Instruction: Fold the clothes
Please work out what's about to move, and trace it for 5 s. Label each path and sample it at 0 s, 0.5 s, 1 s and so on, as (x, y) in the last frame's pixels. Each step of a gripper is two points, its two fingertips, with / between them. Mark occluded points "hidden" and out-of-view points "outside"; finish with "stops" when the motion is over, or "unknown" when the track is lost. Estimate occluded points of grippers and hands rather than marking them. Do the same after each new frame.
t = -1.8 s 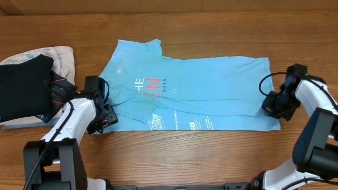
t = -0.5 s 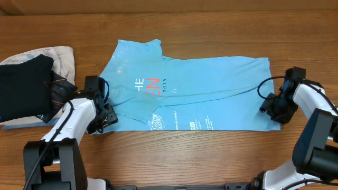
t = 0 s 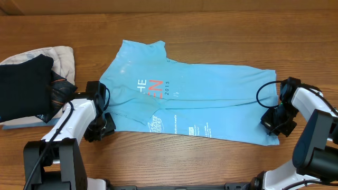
robot's left gripper: (97, 139)/(107, 135) (94, 138)/(103, 134) (92, 96)/(110, 91) (108, 55)/(125, 53) (119, 58)/(133, 55) (127, 61)/(128, 61) (115, 47)/(126, 46) (121, 52)/(132, 52) (120, 54)/(129, 54) (127, 57)/(127, 57) (124, 56)/(124, 56)
robot's right gripper: (269, 135)/(269, 135) (276, 137)/(277, 137) (278, 107)/(288, 117) (275, 98)/(287, 108) (274, 98)/(287, 108) (276, 91)/(289, 101) (277, 90)/(289, 100) (276, 91)/(289, 101) (276, 91)/(289, 101) (278, 88)/(289, 97) (281, 67)/(295, 76)

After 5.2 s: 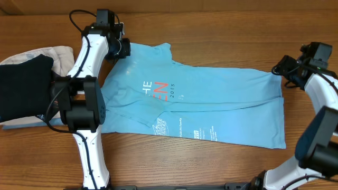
light blue T-shirt: (188, 100) (188, 100) (188, 100) (189, 100) (185, 104) (186, 109) (186, 115) (186, 119) stops
robot's left gripper: (126, 53)/(126, 53) (126, 54)/(126, 54) (126, 55)/(126, 55) (123, 54)/(123, 54) (112, 63)/(112, 63) (105, 87)/(105, 87) (104, 99)/(104, 99) (101, 120)/(101, 120) (96, 121)/(102, 120) (105, 98)/(111, 96) (115, 94)/(121, 93)
robot's right gripper: (277, 65)/(291, 73) (272, 67)/(283, 73) (276, 72)/(276, 72) (285, 66)/(285, 66) (289, 86)/(289, 86) (292, 106)/(292, 106) (289, 116)/(289, 116) (287, 123)/(287, 123) (287, 124)/(287, 124) (283, 126)/(288, 129) (272, 123)/(287, 133)

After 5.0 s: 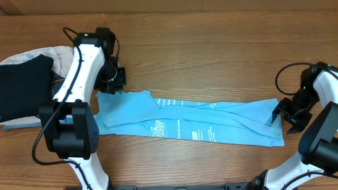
light blue T-shirt: (186, 120) (186, 120) (185, 121) (185, 121) (185, 121) (185, 121) (185, 121) (192, 118) (181, 117) (172, 117) (171, 117)
robot's left gripper: (115, 94)/(121, 93) (121, 118)/(127, 117) (118, 125)/(124, 124) (117, 124)/(123, 123) (117, 123)/(123, 123) (116, 123)/(123, 123) (117, 118)/(123, 117) (116, 106)/(123, 105) stops
robot's right gripper: (272, 123)/(287, 133) (266, 120)/(279, 130) (270, 122)/(274, 125) (262, 114)/(272, 121) (266, 113)/(277, 121) (267, 116)/(272, 120) (266, 119)/(267, 120) (284, 106)/(285, 106) (235, 98)/(235, 98) (205, 102)/(205, 102) (194, 108)/(198, 108)

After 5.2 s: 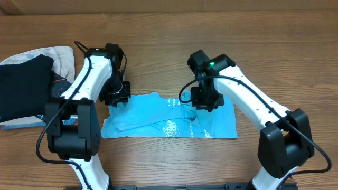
light blue T-shirt: (171, 117) (171, 117) (171, 117) (171, 117) (171, 117) (171, 117) (171, 117) (171, 117) (156, 113) (145, 110) (158, 113)
robot's left gripper: (117, 106)/(125, 105) (117, 106)/(125, 105) (117, 106)/(125, 105) (117, 106)/(125, 105) (117, 107)/(125, 106) (109, 102)/(126, 101) (109, 114)/(126, 112) (122, 113)/(123, 113) (106, 105)/(107, 105) (97, 93)/(98, 93) (140, 103)/(141, 103)
robot's right gripper: (199, 109)/(205, 108) (210, 108)/(216, 109) (206, 119)/(209, 119) (196, 133)/(200, 132) (202, 119)/(208, 117) (232, 91)/(245, 93) (240, 92)/(254, 94) (239, 92)/(252, 95) stops

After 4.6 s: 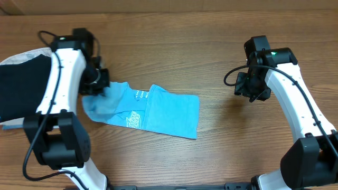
light blue T-shirt: (143, 110) (162, 113) (167, 114) (168, 114) (168, 113) (167, 113) (168, 112) (168, 112) (168, 112) (173, 113) (174, 113)
robot's left gripper: (104, 96)/(105, 96) (148, 103)/(148, 103) (170, 102)/(170, 102) (174, 100)/(183, 100) (165, 96)/(175, 96) (133, 82)/(141, 81) (135, 93)/(143, 92) stops
robot's right gripper: (239, 94)/(252, 96) (239, 95)/(252, 98) (239, 97)/(253, 99) (239, 97)/(253, 99) (234, 97)/(248, 99) (190, 103)/(201, 100) (165, 115)/(176, 110) (176, 119)/(176, 118) (195, 122)/(195, 122) (209, 117)/(214, 116) (183, 113)/(190, 110)

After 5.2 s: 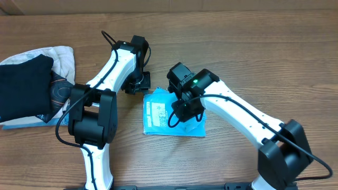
light blue T-shirt: (174, 113) (174, 113) (174, 113) (174, 113) (174, 113) (174, 113) (174, 113) (174, 109) (174, 107) stops
robot's left gripper: (135, 94)/(144, 93) (135, 94)/(144, 93) (135, 94)/(144, 93) (135, 94)/(144, 93) (135, 94)/(143, 93) (142, 64)/(152, 65) (147, 86)/(157, 87) (145, 111)/(145, 111) (140, 97)/(149, 97) (156, 72)/(172, 74) (168, 69)/(182, 73)
robot's right gripper: (181, 117)/(187, 114) (177, 118)/(185, 113) (187, 121)/(187, 121) (207, 122)/(208, 122) (210, 126)/(211, 126) (196, 130)/(200, 129) (199, 136)/(204, 136) (206, 113)/(212, 113) (207, 108)/(214, 106) stops

